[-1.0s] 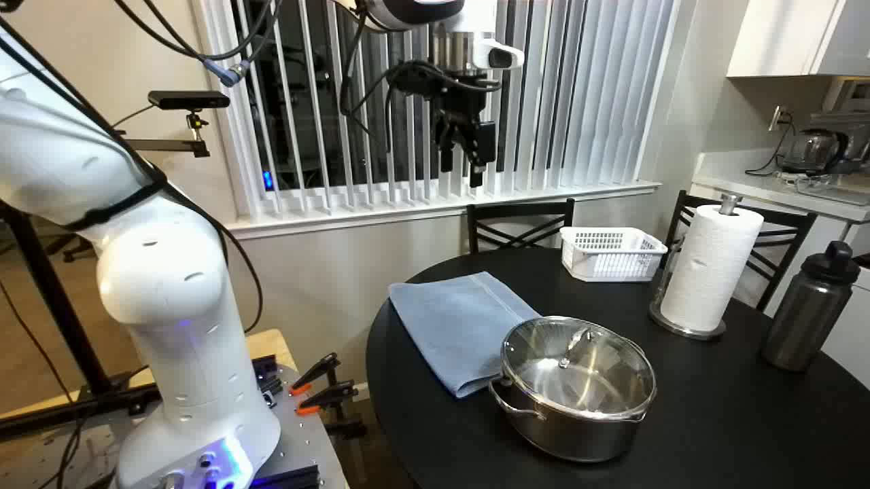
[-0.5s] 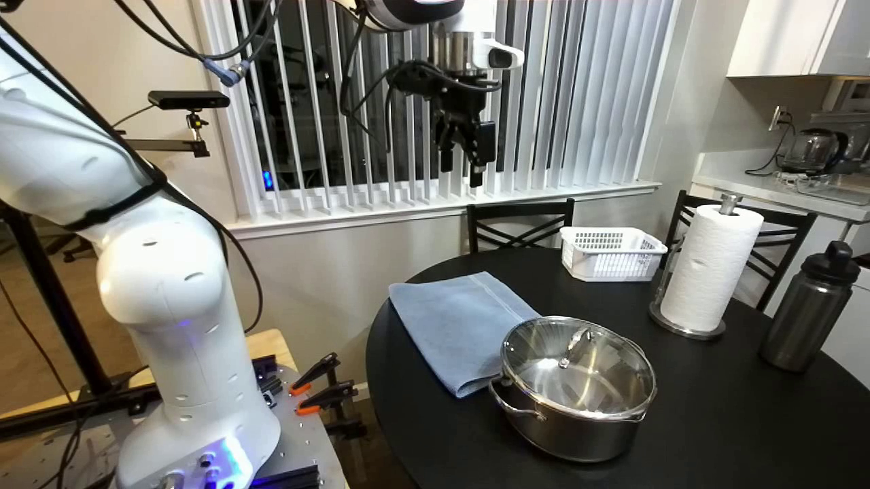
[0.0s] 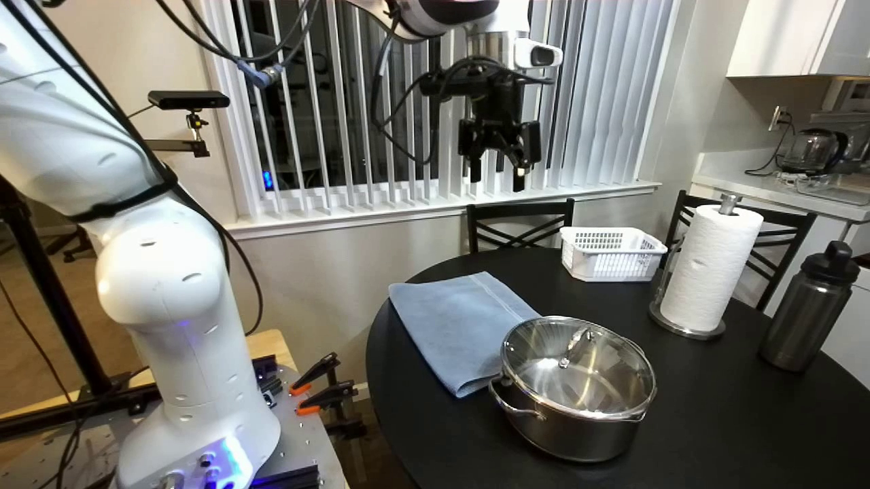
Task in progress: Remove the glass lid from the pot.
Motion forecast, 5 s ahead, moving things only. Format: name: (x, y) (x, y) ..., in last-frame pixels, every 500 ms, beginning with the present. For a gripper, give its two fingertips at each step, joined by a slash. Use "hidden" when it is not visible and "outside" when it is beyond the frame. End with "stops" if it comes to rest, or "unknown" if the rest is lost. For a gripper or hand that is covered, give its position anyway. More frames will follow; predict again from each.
glass pot lid: (578, 365) (578, 365) (578, 365) (578, 365) (578, 365) (578, 365) (578, 365) (578, 365) (576, 356) (564, 336) (509, 291)
gripper: (517, 191)/(478, 183) (551, 218)/(503, 213) (561, 231)/(511, 226) (561, 247)/(514, 236) (601, 293)/(551, 275) (601, 336)/(553, 315) (610, 345)/(561, 323) (591, 345)/(565, 333) (581, 344)/(572, 340) (574, 315)/(564, 312) (511, 264)/(503, 262)

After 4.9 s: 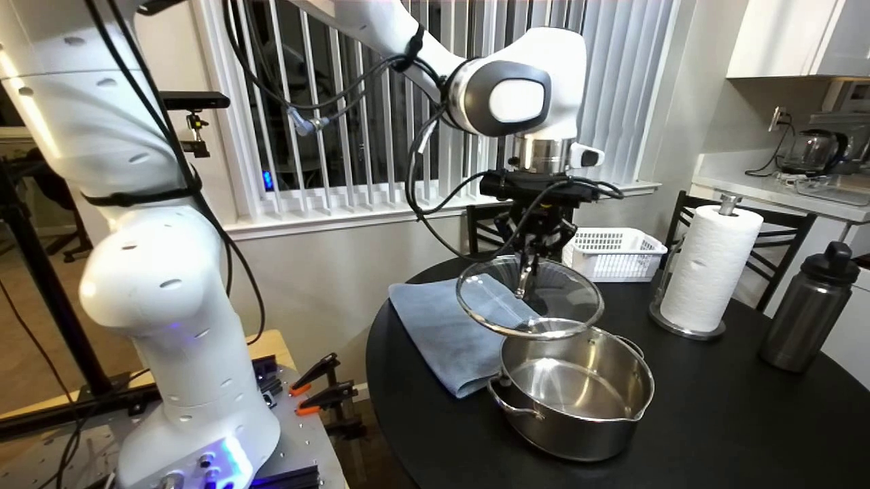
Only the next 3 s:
glass pot lid: (529, 296) (461, 283) (465, 326) (470, 328) (474, 330) stops
gripper: (532, 273)/(523, 271) (465, 264)/(458, 263) (469, 308)/(462, 308) (472, 320)/(465, 320) (483, 305)/(474, 304) (503, 303)/(474, 302) (507, 299)/(472, 298)

